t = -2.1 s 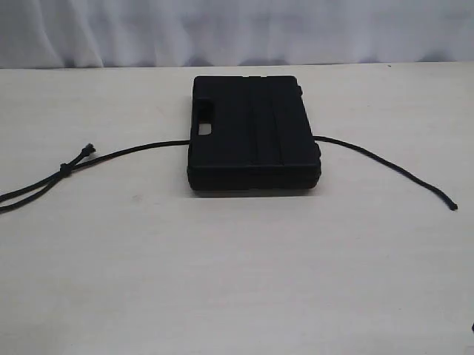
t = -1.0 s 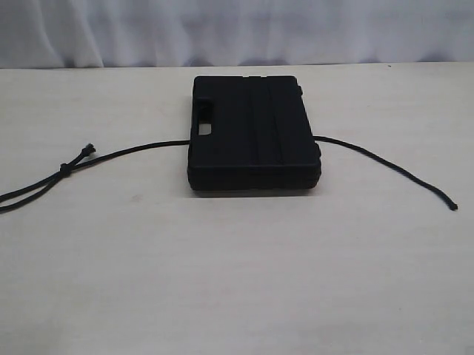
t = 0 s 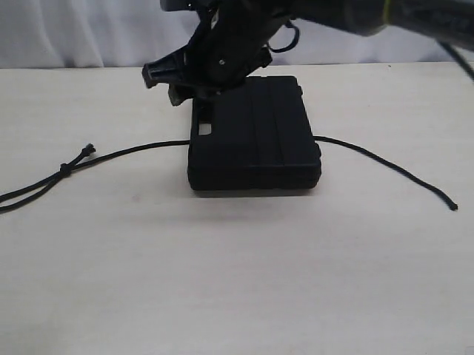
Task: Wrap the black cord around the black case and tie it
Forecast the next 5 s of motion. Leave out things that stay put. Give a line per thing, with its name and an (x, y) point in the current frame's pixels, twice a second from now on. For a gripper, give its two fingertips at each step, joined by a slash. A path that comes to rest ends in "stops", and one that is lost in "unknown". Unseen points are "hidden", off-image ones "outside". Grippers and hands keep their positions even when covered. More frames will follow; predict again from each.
black plastic case: (253, 133) (253, 133) (253, 133) (263, 139) (275, 146) (278, 141) (280, 132) (283, 123) (302, 120) (321, 114) (338, 109)
black cord: (194, 148) (194, 148) (194, 148) (198, 154) (202, 161) (199, 163) (193, 164) (191, 167) (198, 167) (208, 164) (213, 163)
robot's right gripper: (170, 102)/(205, 96) (160, 131)/(191, 122) (176, 140)/(205, 130) (199, 166)/(226, 150) (193, 153)/(220, 138) (206, 159)/(215, 153) (204, 130)/(216, 124) (226, 85)/(241, 77) (261, 74)/(276, 65) (291, 61)/(306, 53) (321, 52)/(337, 45)

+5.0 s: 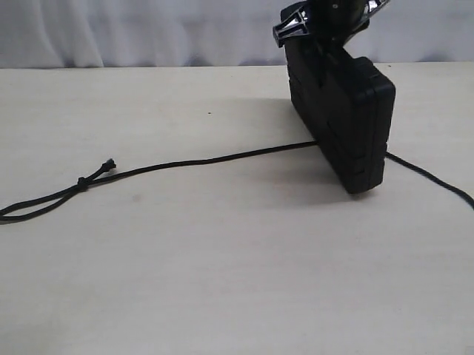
black plastic case: (338, 109) (328, 115) (306, 116) stops
black cord: (213, 163) (205, 171) stops
robot's right gripper: (321, 52)/(337, 45) (311, 51)/(327, 49) (285, 41)/(300, 41) (289, 60)/(302, 57) (286, 90)/(311, 79) (291, 86)/(304, 81) (291, 82)/(305, 77) (284, 72)/(308, 63) (281, 70)/(310, 60) (291, 15)/(324, 5) outside

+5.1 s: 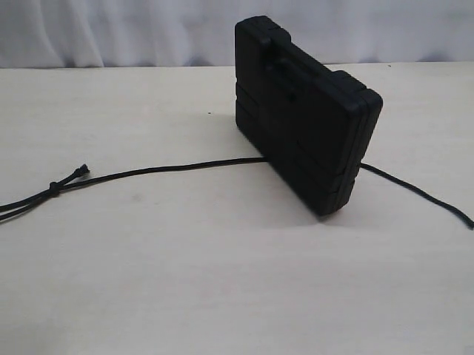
black cord: (203, 169) (203, 169) (203, 169) (203, 169) (203, 169) (203, 169) (203, 169) (203, 169) (203, 169) (227, 171) (257, 175)
robot's left gripper: outside outside outside outside outside (56, 174)/(64, 181) (43, 182)/(54, 199) (51, 196)/(53, 199) (53, 179)/(64, 203) (64, 193)/(68, 200) (162, 182)/(189, 171)

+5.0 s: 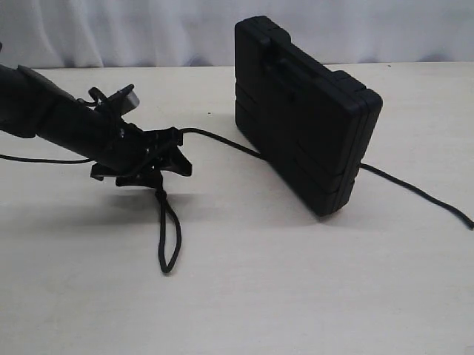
black cord: (257, 175) (257, 175) (257, 175) (259, 173) (270, 166) (281, 159) (290, 154) (290, 154) (290, 152) (282, 141) (285, 136)
robot's left gripper: (162, 182)/(189, 171) (141, 185)/(139, 208) (166, 183)/(144, 202) (169, 187)/(157, 198) (187, 183)/(187, 185) (196, 128)/(197, 129) (192, 139)/(193, 141) (190, 135)/(190, 136) (190, 135)/(190, 136) (172, 112)/(173, 114) (193, 106)/(193, 107)
robot's right gripper: outside outside outside outside outside outside outside (375, 65)/(378, 64) (369, 70)/(372, 69) stops

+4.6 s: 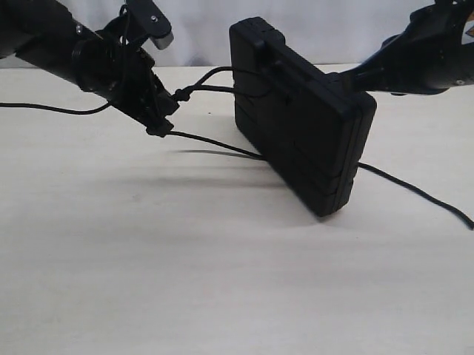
black plastic case: (301, 118) (301, 118) (300, 118) (299, 118) (298, 118) (295, 119) (289, 119) (278, 120) (274, 124) (274, 124) (278, 124)
black cord: (280, 138) (286, 135) (287, 142) (287, 142) (286, 141) (288, 141) (291, 143) (287, 150) (278, 152) (278, 152) (286, 152)
robot's left gripper: (175, 108)/(176, 110) (197, 105)/(198, 106) (199, 116)/(200, 117) (198, 127)/(199, 128) (200, 120)/(201, 121) (210, 119)/(211, 120) (231, 115)/(233, 116) (226, 88)/(253, 110) (231, 91)/(248, 106) (236, 92)/(237, 92) (233, 85)/(233, 85)
robot's right gripper: (367, 72)/(371, 71) (367, 73)/(370, 72) (367, 73)/(370, 72) (367, 73)/(370, 72) (357, 85)/(361, 84) (341, 95)/(344, 94) (325, 97)/(328, 96) (304, 111)/(307, 110) (304, 113)/(306, 112) (303, 118)/(306, 117) (283, 121)/(300, 113)

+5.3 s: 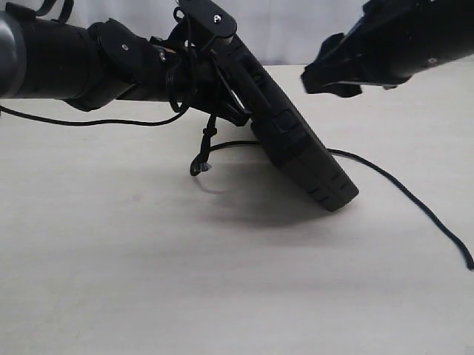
black plastic case: (278, 124) (262, 139) (245, 154) (241, 157) (241, 157) (241, 157) (241, 157) (244, 149) (247, 137) (256, 123) (265, 110)
black cord: (286, 152) (279, 160) (272, 168) (270, 169) (270, 169) (270, 169) (270, 169) (266, 167) (258, 164) (254, 162) (253, 161)
robot's left gripper: (232, 84)/(233, 84) (264, 61)/(265, 61) (285, 74)/(285, 74) (277, 53)/(277, 53) (121, 74)/(136, 85) (42, 100)/(61, 110) (41, 97)/(61, 106) (43, 97)/(63, 105) (76, 126)/(92, 132) (127, 156)/(137, 167) (126, 166)/(137, 175)
robot's right gripper: (295, 88)/(329, 76) (352, 126)/(355, 125) (317, 123)/(319, 123) (312, 122)/(324, 120) (278, 123)/(299, 119) (175, 107)/(207, 100) (136, 152)/(168, 141) (164, 163)/(180, 156) (179, 139)/(189, 135) (193, 110)/(203, 109) (237, 73)/(247, 75)

